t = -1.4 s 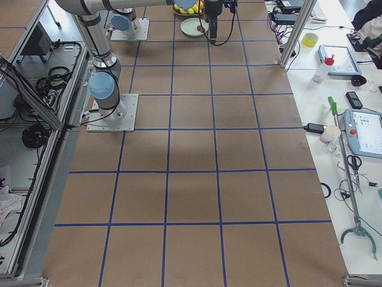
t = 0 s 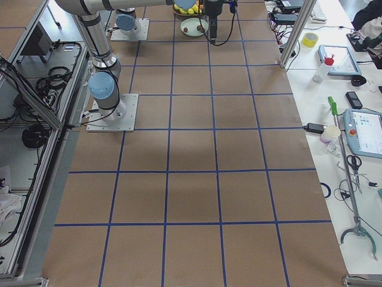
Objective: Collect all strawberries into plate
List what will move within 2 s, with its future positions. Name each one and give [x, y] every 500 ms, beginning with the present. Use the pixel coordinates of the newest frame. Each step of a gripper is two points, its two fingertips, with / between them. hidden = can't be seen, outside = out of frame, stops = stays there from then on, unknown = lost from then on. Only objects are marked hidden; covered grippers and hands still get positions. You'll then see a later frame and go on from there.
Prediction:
robot's left gripper: [201, 6]/[203, 15] outside outside outside outside

